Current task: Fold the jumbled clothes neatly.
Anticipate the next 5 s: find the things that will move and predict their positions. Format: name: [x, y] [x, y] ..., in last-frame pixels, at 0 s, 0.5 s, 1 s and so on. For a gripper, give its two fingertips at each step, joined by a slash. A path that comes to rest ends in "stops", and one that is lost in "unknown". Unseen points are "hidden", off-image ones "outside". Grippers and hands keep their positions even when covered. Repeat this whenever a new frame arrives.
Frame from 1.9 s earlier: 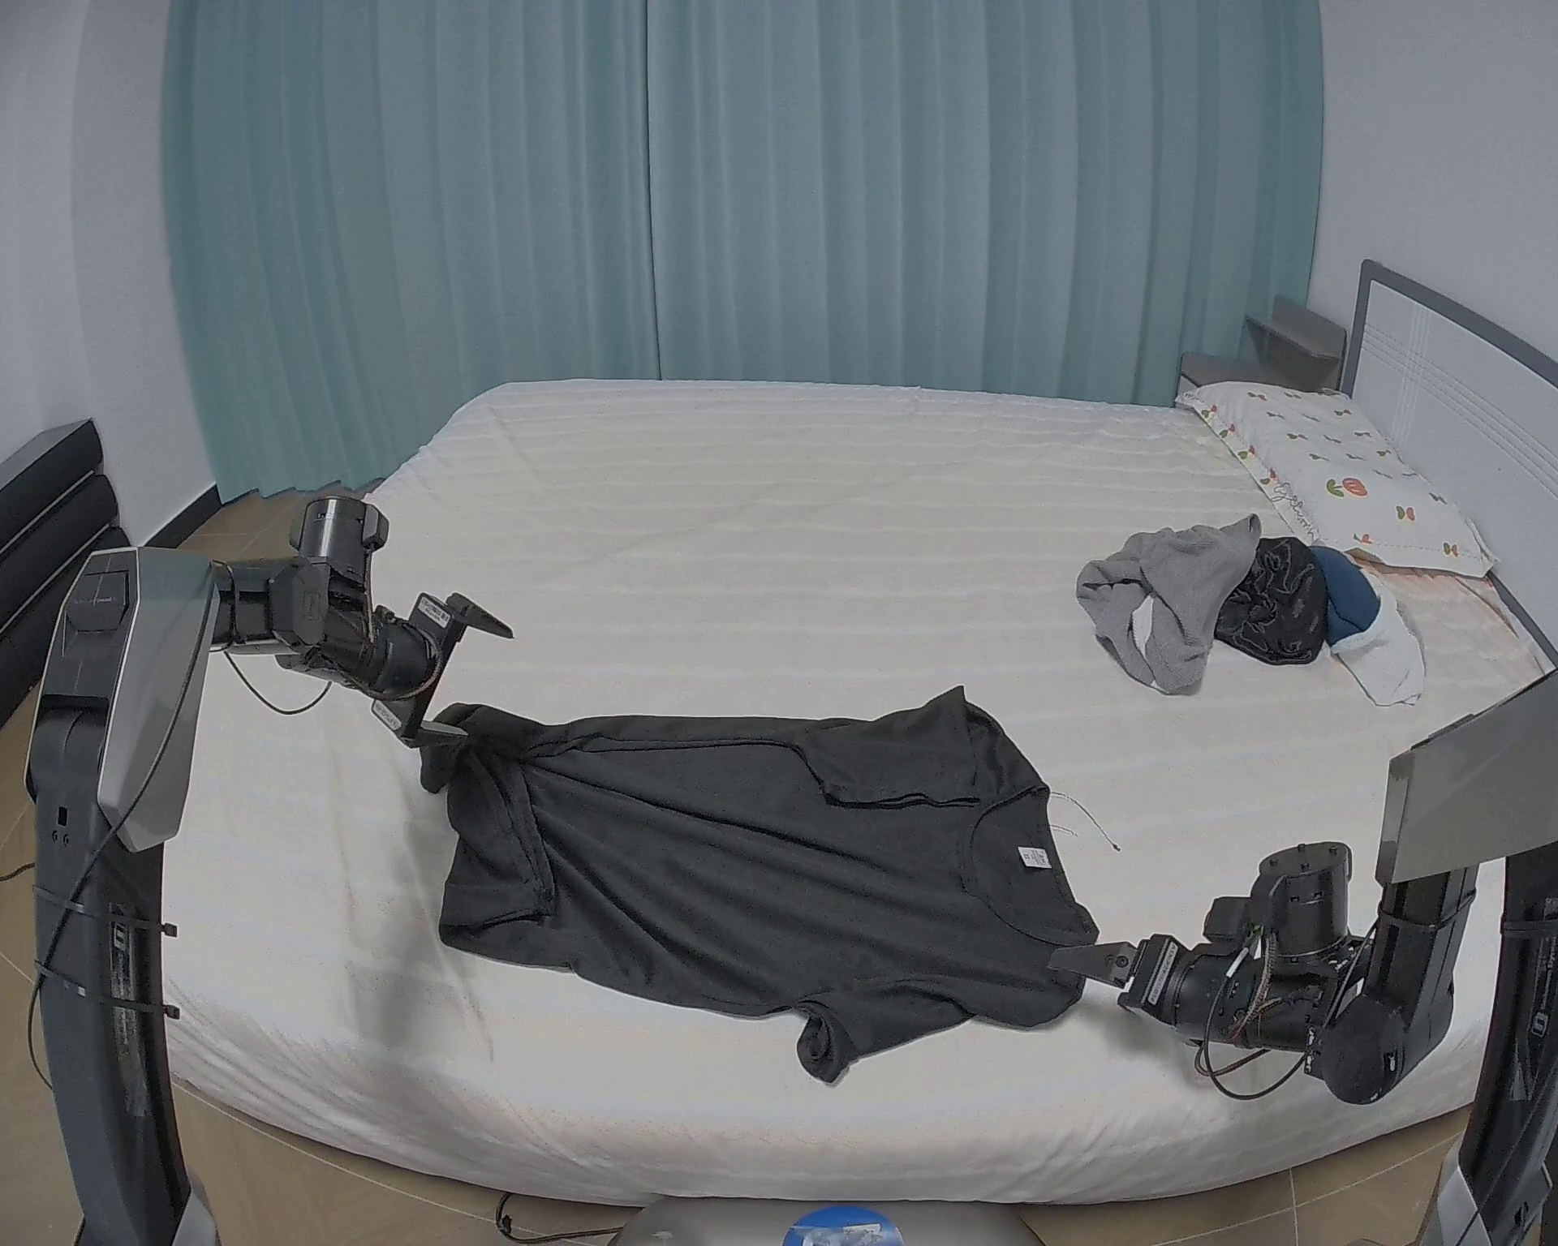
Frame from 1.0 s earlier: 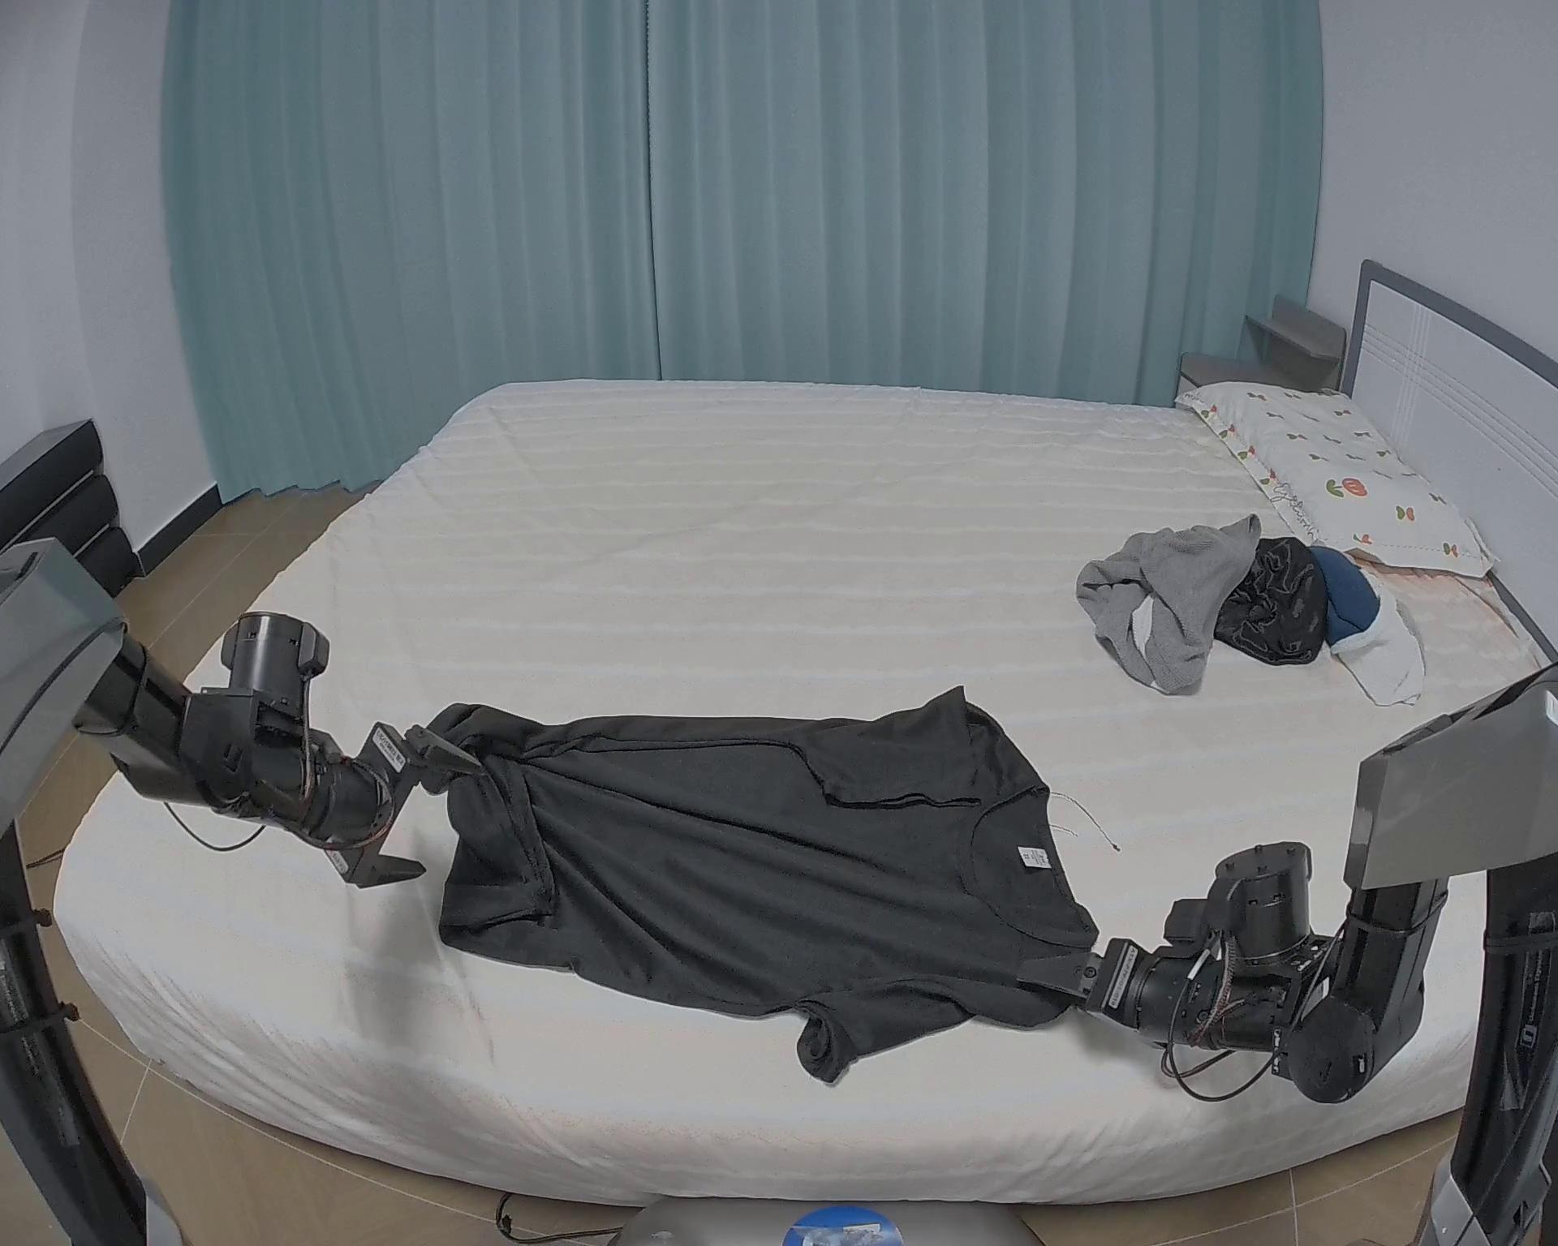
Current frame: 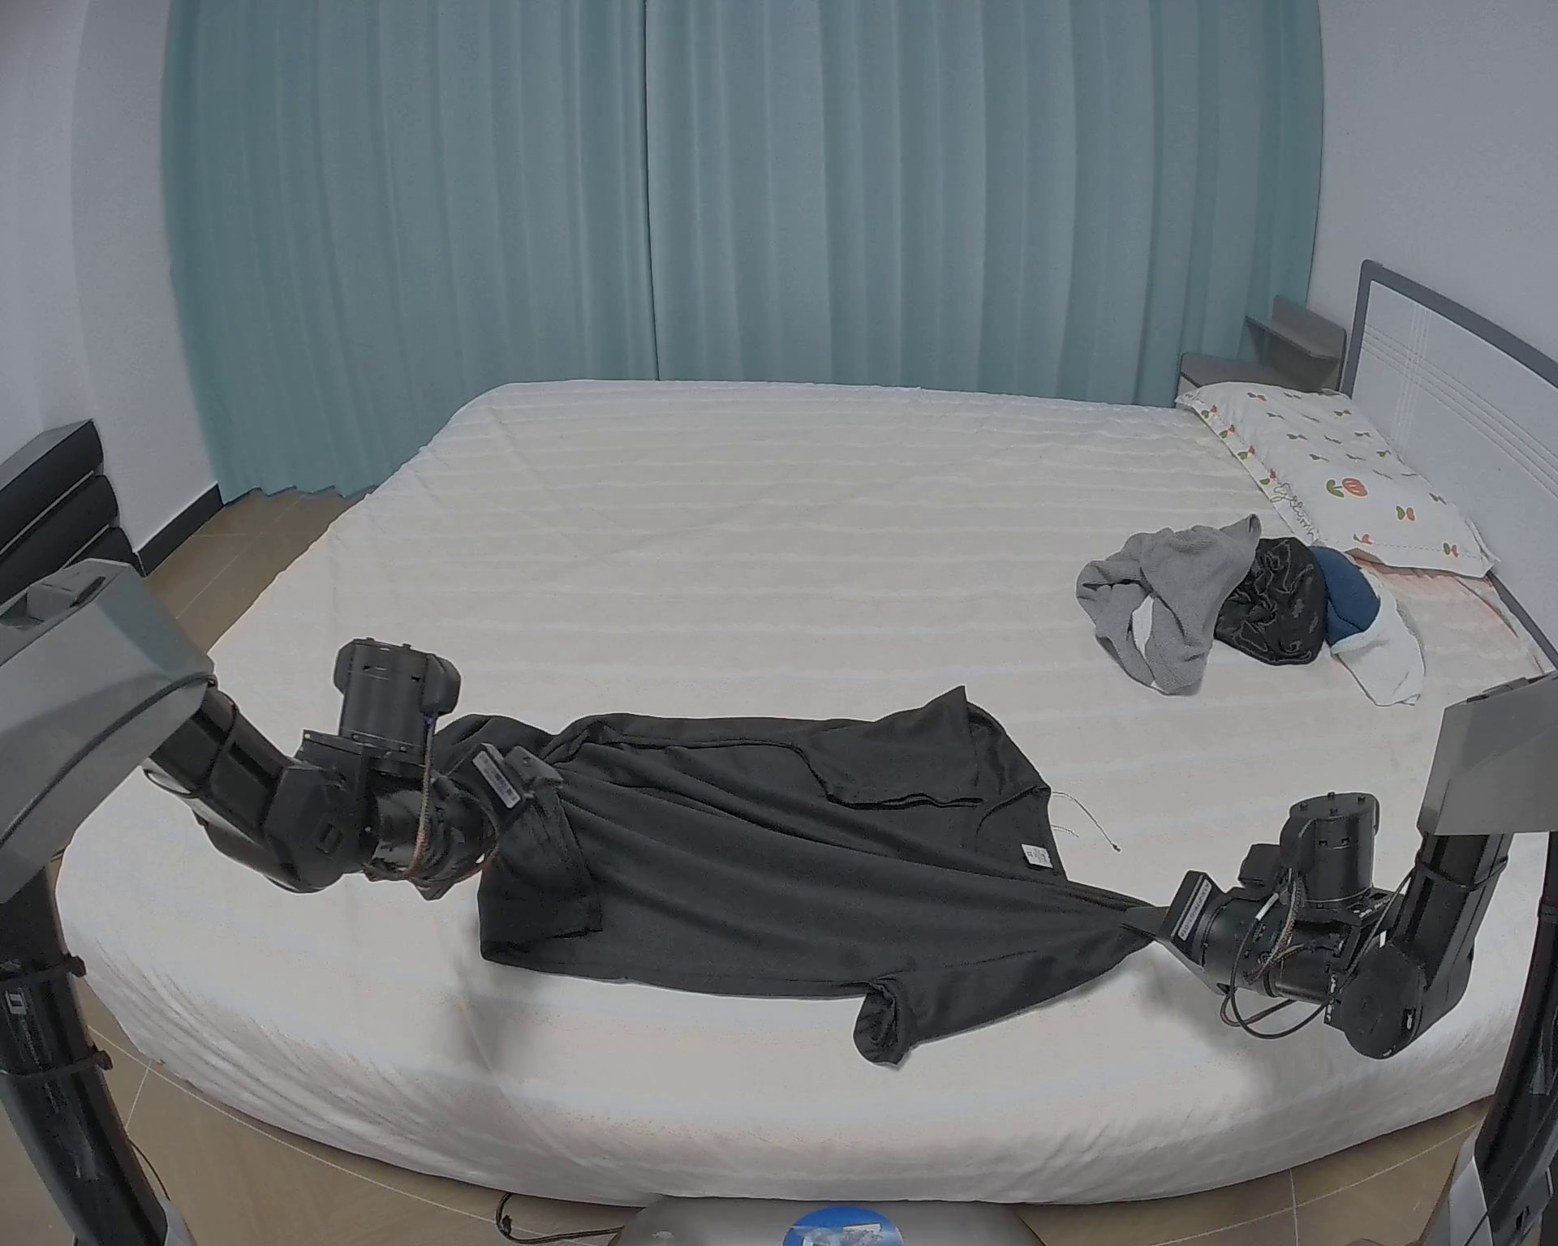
black T-shirt: [779, 859] [779, 859] [779, 859] [774, 859] [764, 859] [758, 859] [751, 857] [740, 847] [730, 833] stops
robot's left gripper: [472, 865]/[551, 786] [518, 872]/[626, 838] [507, 891]/[618, 886] [517, 896]/[523, 896] [412, 908]/[418, 907] [354, 933]/[359, 931] [367, 943]/[371, 940] stops
robot's right gripper: [1130, 913]/[1133, 916] [1123, 921]/[1127, 924] [1117, 926]/[1121, 929] [1118, 926]/[1122, 929] [1120, 922]/[1124, 925] [1124, 910]/[1128, 914] [1109, 865]/[1112, 869] [1064, 780]/[1067, 783] [1021, 730]/[1025, 733] [984, 718]/[1045, 770] [983, 791]/[1046, 843]

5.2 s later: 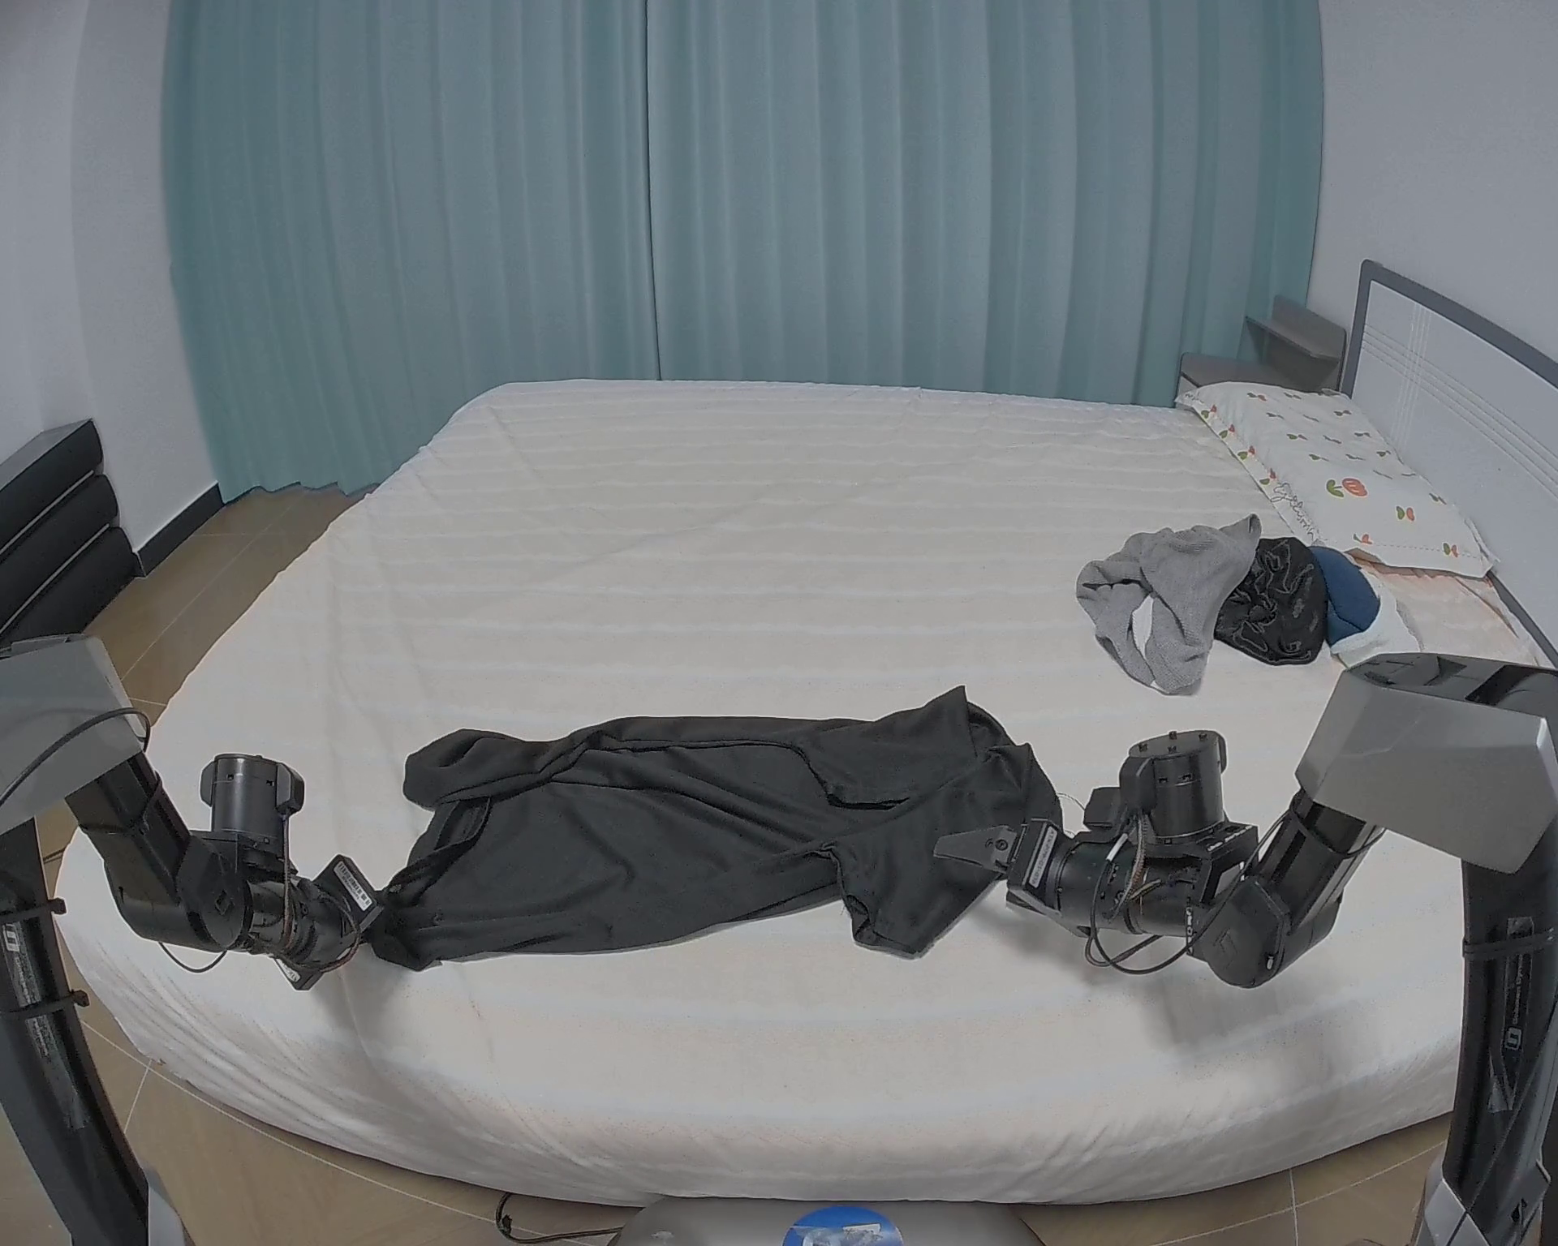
black T-shirt: [728, 830] [728, 830] [737, 840] [760, 872] [779, 916] [787, 936] [789, 937] [794, 946] [804, 961] [814, 975] [815, 978]
robot's left gripper: [371, 935]/[374, 932] [370, 936]/[374, 932] [371, 936]/[375, 932] [354, 931]/[357, 927] [338, 985]/[343, 983] [307, 1031]/[380, 1003] [303, 1009]/[391, 971] [311, 989]/[393, 936] [315, 983]/[395, 926] [339, 948]/[414, 881] [401, 915]/[473, 857]
robot's right gripper: [948, 839]/[1015, 887] [904, 842]/[975, 887] [976, 894]/[981, 897] [1082, 967]/[1087, 969] [1131, 1091]/[1136, 1091] [1102, 1121]/[1158, 1121] [1096, 1019]/[1175, 1041] [1097, 996]/[1174, 1026] [1101, 956]/[1172, 995] stops

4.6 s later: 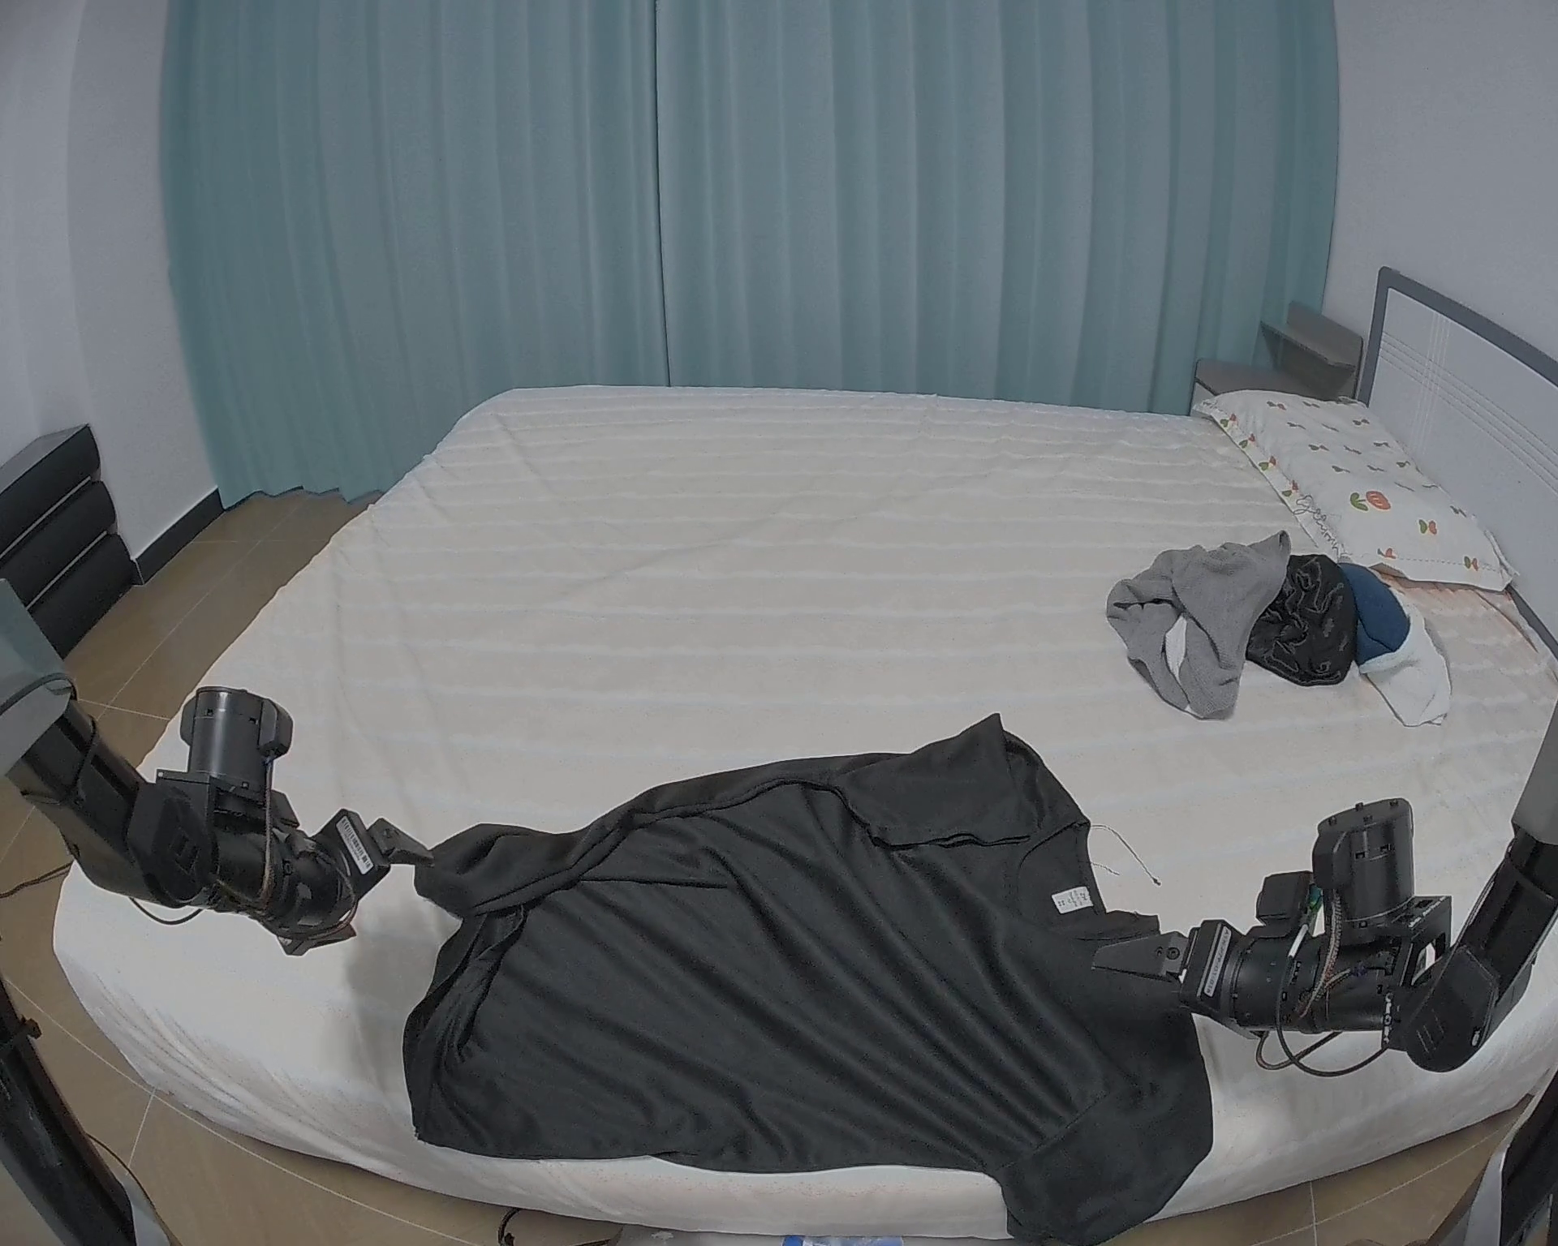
black T-shirt: [815, 978] [815, 978] [815, 978] [796, 966] [786, 954] [786, 956] [787, 957] [788, 958] [792, 947] stops
robot's left gripper: [352, 933]/[427, 865] [416, 902]/[465, 863] [433, 814]/[437, 811] [425, 710]/[429, 707] [432, 694]/[436, 690] [437, 715]/[441, 712] [460, 735]/[464, 731] [458, 741]/[462, 737] [453, 728]/[457, 725] [454, 710]/[458, 706] [453, 726]/[457, 723]
robot's right gripper: [1100, 955]/[1170, 995] [1100, 957]/[1170, 997] [1098, 961]/[1168, 1000] [1102, 923]/[1168, 969] [1072, 821]/[1133, 879] [970, 782]/[1040, 841] [942, 770]/[1017, 822] [975, 778]/[985, 785] [993, 658]/[997, 661] [993, 610]/[997, 613] [992, 634]/[1055, 680]

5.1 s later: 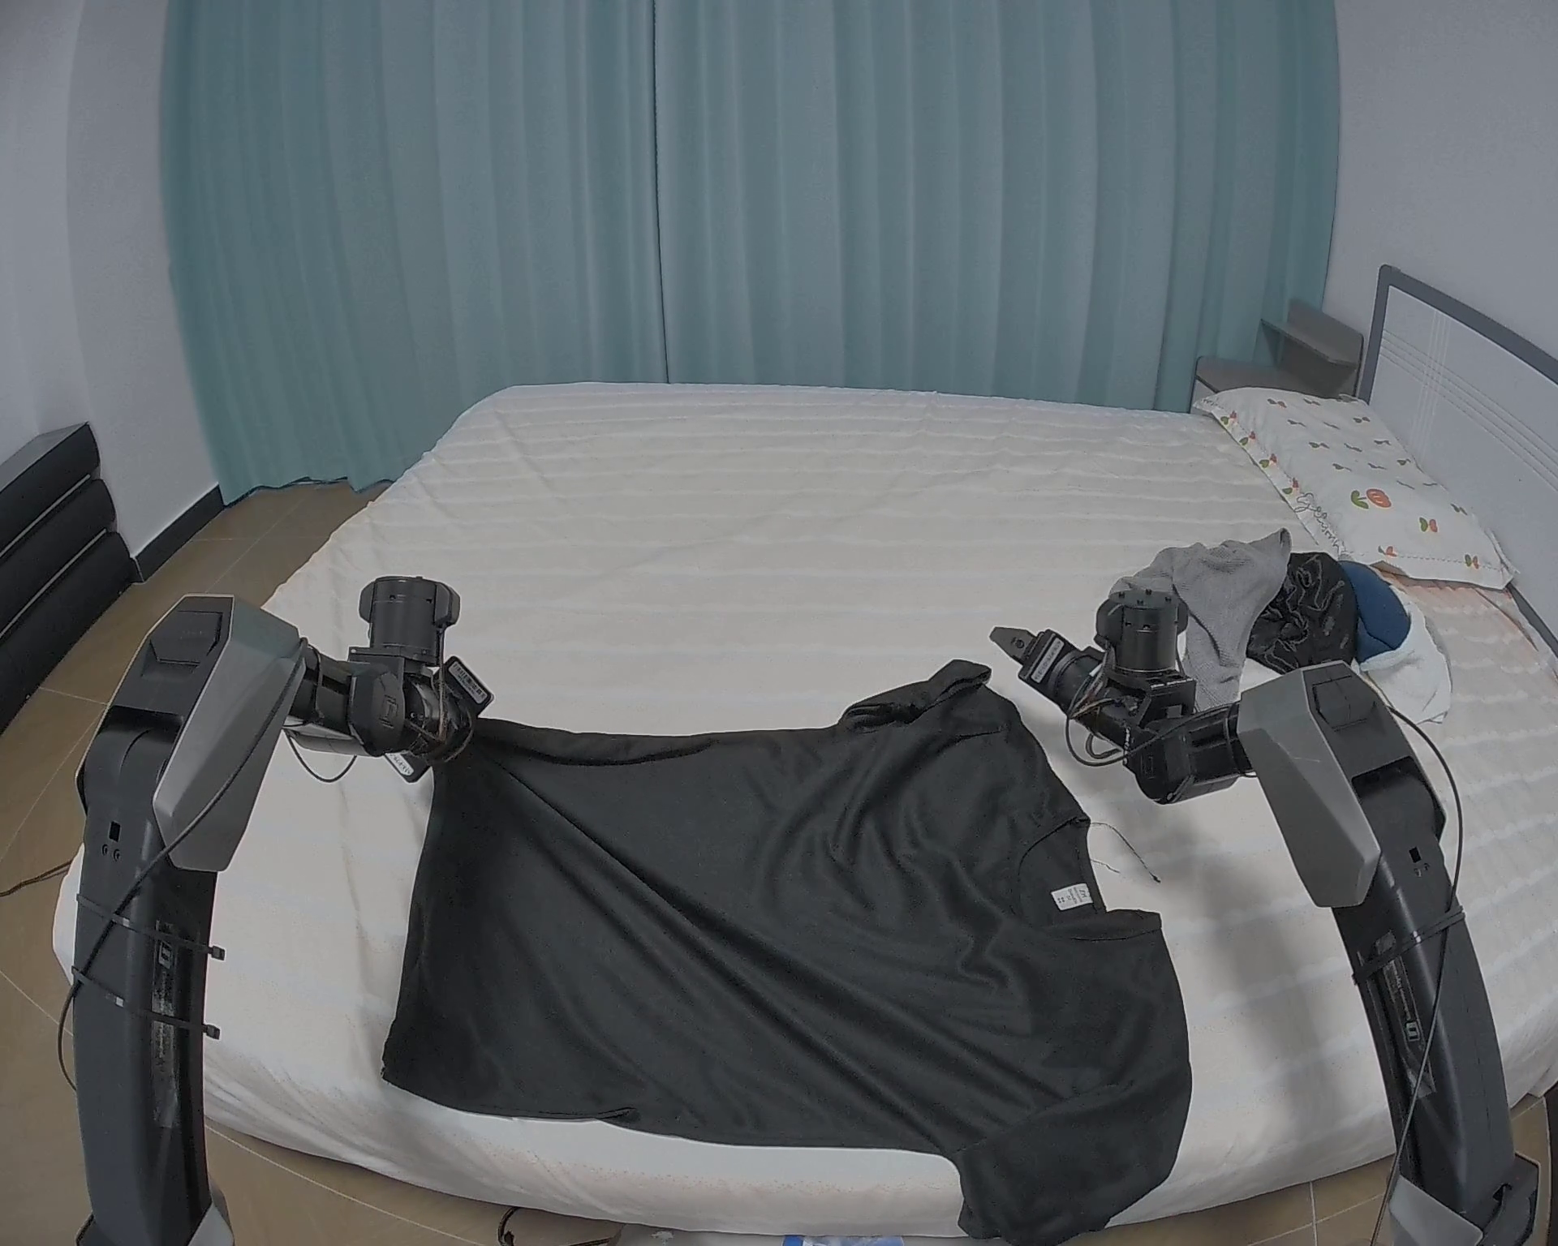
black T-shirt: [789, 937] [788, 924] [787, 911] [786, 898] [786, 911] [786, 915] [786, 915] [793, 887] [800, 860] stops
robot's left gripper: [452, 728]/[456, 724] [449, 732]/[453, 728] [447, 731]/[451, 728] [450, 693]/[454, 688] [467, 716]/[473, 709] [433, 749]/[492, 679] [410, 801]/[472, 722] [397, 927]/[460, 843] [383, 992]/[451, 920] [408, 980]/[456, 933] [411, 983]/[415, 979]
robot's right gripper: [997, 633]/[1059, 679] [977, 693]/[1041, 734] [1026, 677]/[1030, 679] [1075, 635]/[1079, 638] [1066, 662]/[1077, 670] [1065, 657]/[1120, 710] [1111, 748]/[1165, 812] [1140, 845]/[1191, 911] [1134, 873]/[1182, 938] [1132, 888]/[1181, 951] [1108, 948]/[1164, 1003]

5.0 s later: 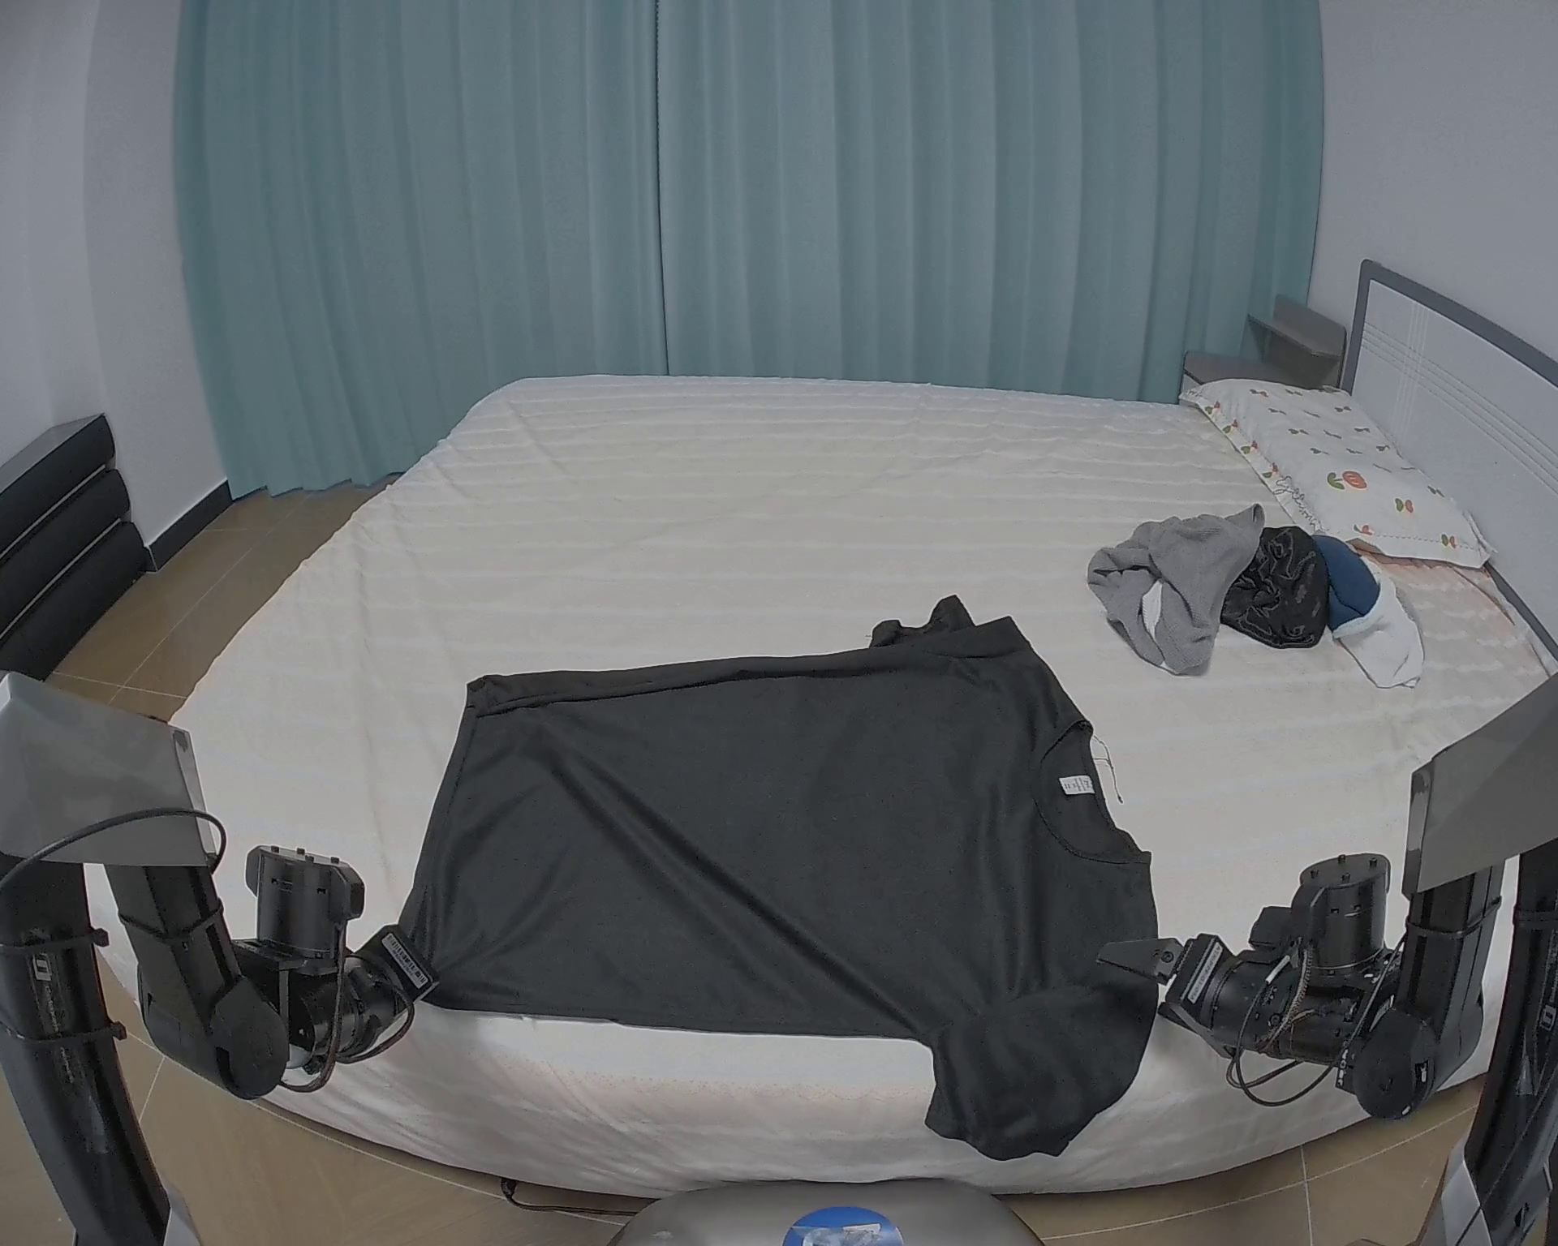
black T-shirt: [798, 854] [796, 854] [794, 858] [790, 861] [787, 865] [786, 866] [786, 866] [827, 868] [837, 885] [837, 905] [837, 926]
robot's left gripper: [411, 983]/[415, 979] [397, 983]/[402, 980] [380, 999]/[385, 995] [358, 999]/[363, 996] [364, 1016]/[373, 1011] [322, 1019]/[405, 971] [308, 980]/[383, 919] [309, 973]/[379, 908] [330, 942]/[389, 862] [375, 822]/[435, 736] [497, 772]/[562, 693]
robot's right gripper: [1108, 948]/[1164, 1003] [1101, 982]/[1144, 1016] [1152, 1001]/[1156, 1004] [1170, 998]/[1173, 1000] [1157, 1017]/[1163, 1021] [1135, 972]/[1195, 1014] [1157, 926]/[1207, 982] [1168, 895]/[1215, 953] [1172, 886]/[1218, 945] [1174, 882]/[1220, 942] [1168, 894]/[1214, 954]

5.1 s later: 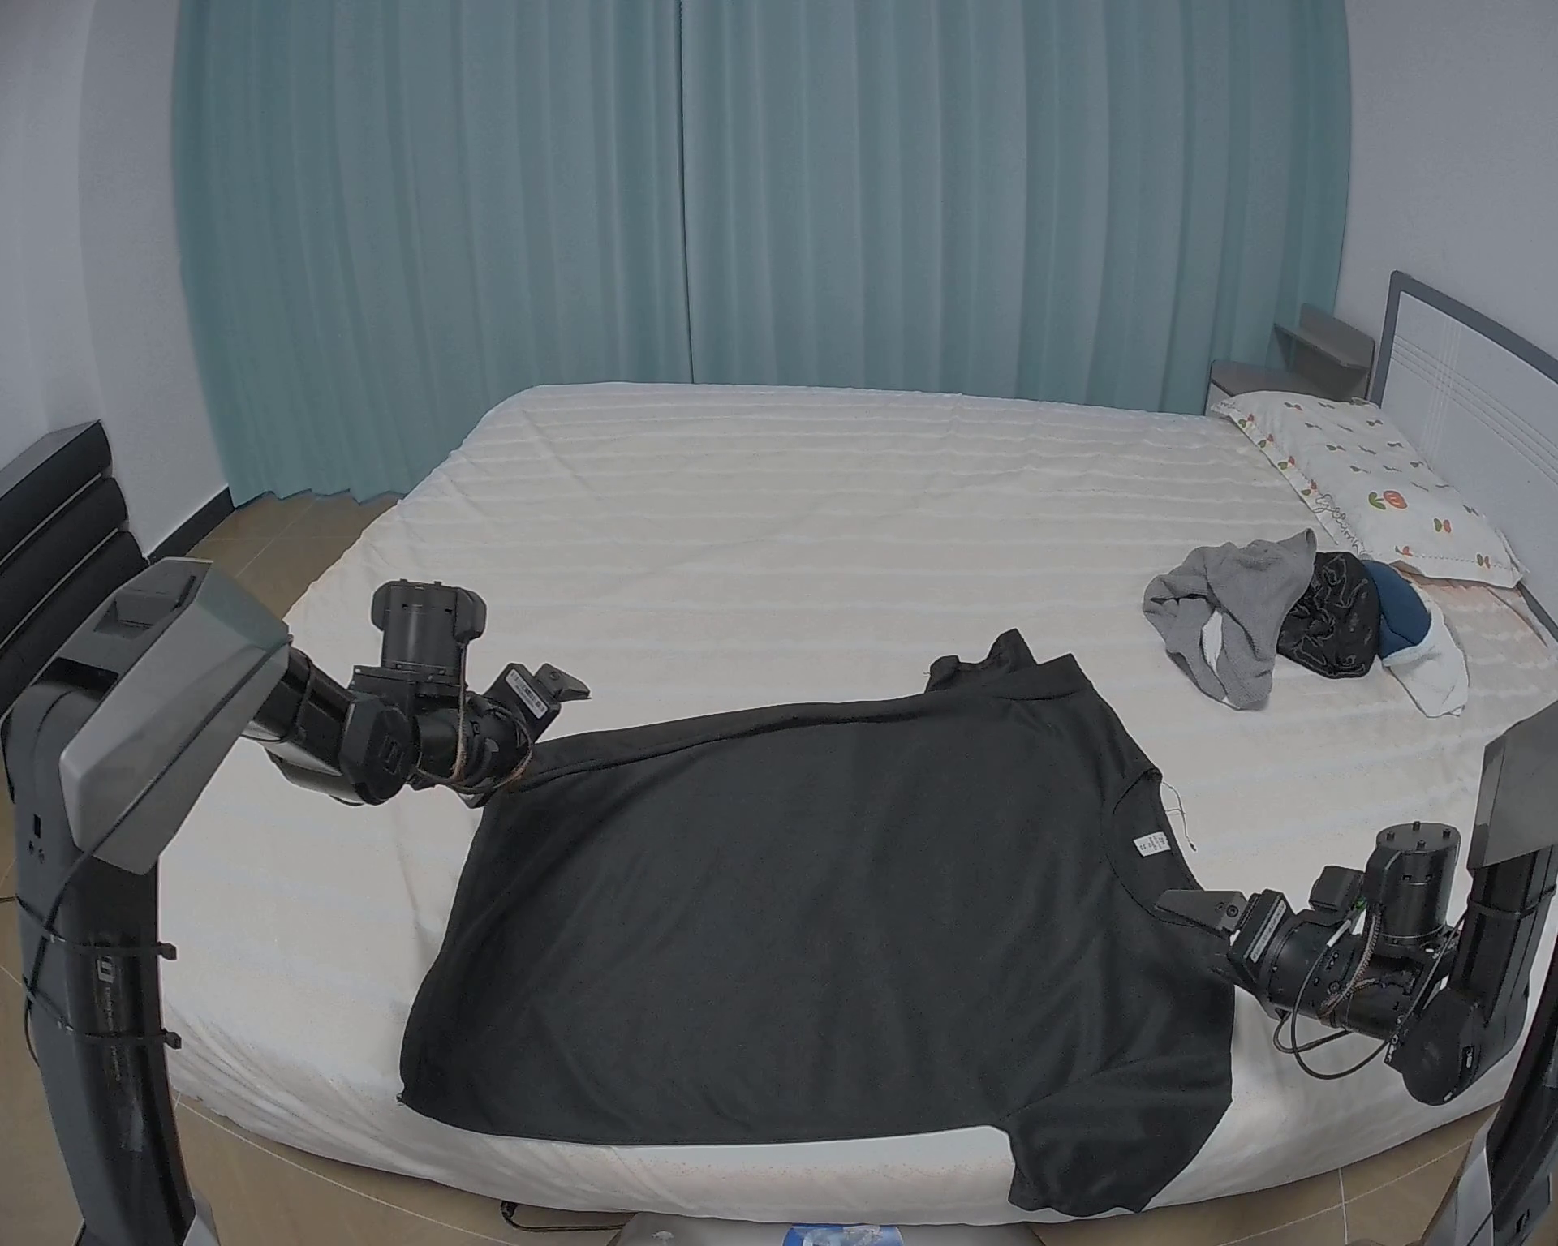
robot's left gripper: [514, 776]/[579, 698] [541, 785]/[605, 714] [514, 695]/[565, 621] [493, 702]/[530, 623] [491, 723]/[537, 650] [507, 719]/[523, 697] [495, 680]/[497, 676] [487, 673]/[490, 669] [474, 667]/[477, 663] [473, 669]/[475, 665] [450, 720]/[496, 649]

